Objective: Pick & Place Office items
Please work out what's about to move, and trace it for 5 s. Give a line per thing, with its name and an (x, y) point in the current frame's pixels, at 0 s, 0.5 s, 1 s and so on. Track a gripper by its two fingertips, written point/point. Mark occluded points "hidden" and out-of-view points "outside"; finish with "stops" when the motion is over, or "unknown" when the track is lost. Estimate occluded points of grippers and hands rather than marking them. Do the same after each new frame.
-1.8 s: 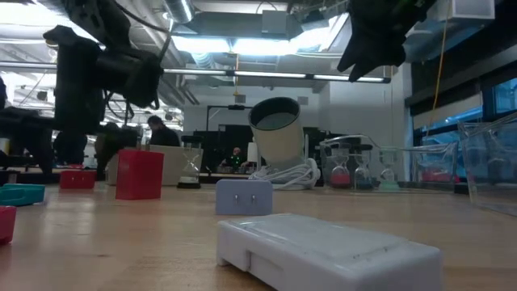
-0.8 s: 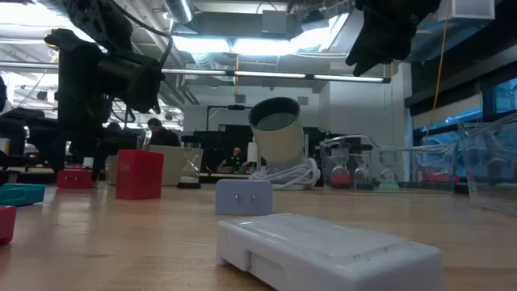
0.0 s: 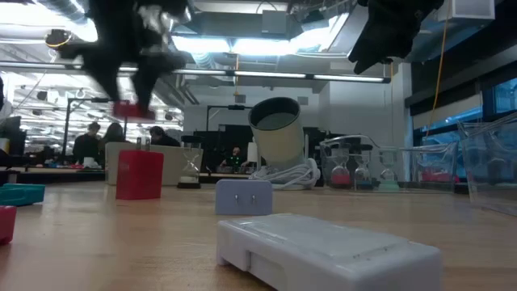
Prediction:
small flat red charger: (133, 112) (146, 114) (149, 155) hidden hidden hidden hidden hidden hidden hidden hidden
robot's left gripper: (124, 106)/(145, 110) (138, 112)/(155, 118) (144, 152)/(160, 157) (152, 168)/(167, 169) (155, 164)/(172, 165) (177, 123)/(193, 118) (184, 105)/(199, 89) (149, 117)/(168, 100) (135, 155)/(153, 148) (134, 171)/(152, 170) (147, 160)/(154, 157)

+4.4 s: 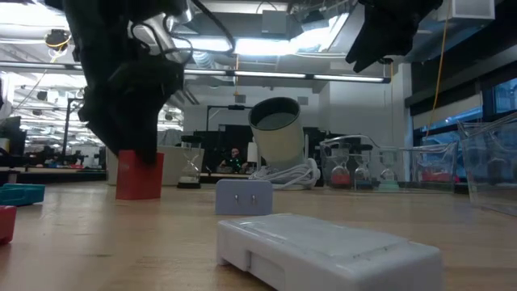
red charger with prongs: (139, 174) (143, 171) (171, 105) hidden hidden hidden hidden hidden hidden hidden hidden
robot's left gripper: (135, 168)/(154, 166) (141, 166)/(151, 164) (172, 97)/(181, 95) (158, 113)/(167, 114) (148, 151)/(158, 153) (145, 152)/(162, 154) (181, 120)/(197, 116) (183, 97)/(185, 82) outside outside outside

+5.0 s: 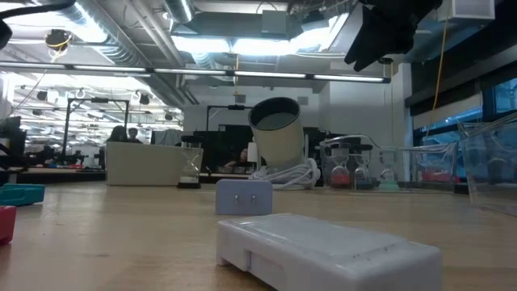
red charger block: hidden hidden hidden hidden (153, 90) (143, 119) (135, 143) (133, 146) (133, 147) (133, 147) hidden
robot's left gripper: outside outside outside outside (134, 100)/(152, 92) (138, 124)/(155, 127) (130, 151)/(147, 152) (127, 149)/(145, 151) (127, 149)/(146, 151) (127, 155)/(147, 154) (137, 153)/(155, 152)

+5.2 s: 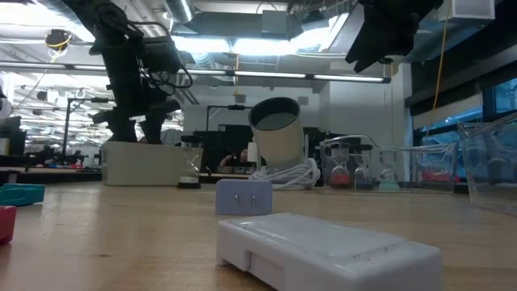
robot's left gripper: (139, 154)/(157, 152) (138, 155)/(159, 152) (181, 109)/(197, 96) (223, 42)/(229, 5) outside outside outside outside outside outside outside
robot's right gripper: (346, 57)/(355, 67) (346, 57)/(355, 67) (347, 56)/(355, 68) (357, 48)/(353, 62) (331, 33)/(327, 59) (298, 96)/(292, 108) (257, 135)/(259, 141) (247, 155)/(249, 160) (244, 163)/(245, 165) (234, 182)/(244, 185) (232, 178)/(241, 184)

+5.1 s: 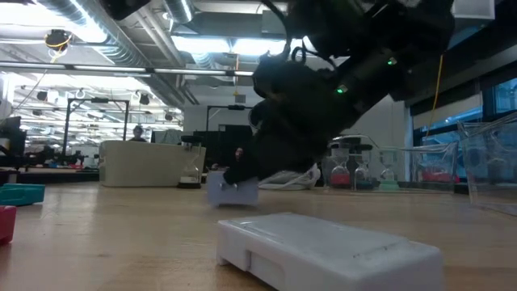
lavender charger: (233, 188) (232, 181) (231, 174) (231, 178) (231, 184) (229, 185) (227, 186) (227, 187) (225, 187) (222, 187) (222, 153)
robot's left gripper: outside outside outside outside outside (181, 7)/outside (215, 119)/(240, 100) (224, 160)/(254, 153) (216, 176)/(246, 173) (215, 194)/(244, 192) (225, 171)/(246, 167)
robot's right gripper: (227, 173)/(238, 180) (220, 161)/(236, 169) (222, 161)/(240, 169) (222, 164)/(242, 173) (217, 170)/(239, 179) (233, 133)/(257, 149) (320, 97)/(335, 101) (326, 88)/(341, 90) stops

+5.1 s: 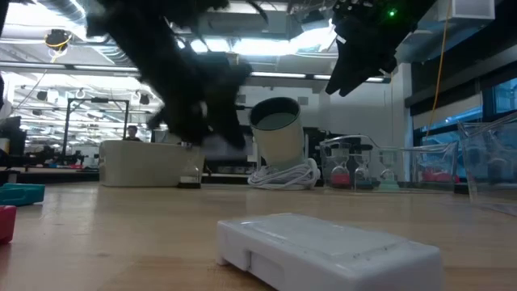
lavender charger: (222, 146) (160, 92) (120, 141) (121, 150) hidden hidden hidden hidden hidden hidden hidden
robot's left gripper: (223, 151)/(243, 146) (153, 99)/(172, 96) (118, 140)/(140, 142) (119, 151)/(140, 154) (120, 149)/(141, 154) (146, 130)/(171, 130) (168, 105)/(189, 99) (162, 71)/(180, 54) (144, 53)/(158, 26) (143, 51)/(147, 28) (138, 56)/(139, 37)
robot's right gripper: (327, 89)/(340, 91) (329, 88)/(341, 96) (328, 88)/(341, 96) (328, 87)/(340, 95) (328, 87)/(340, 95) (331, 85)/(341, 97) (344, 37)/(331, 63) (324, 41)/(295, 83) outside/(282, 98) outside/(246, 29) (122, 43)/(266, 150)

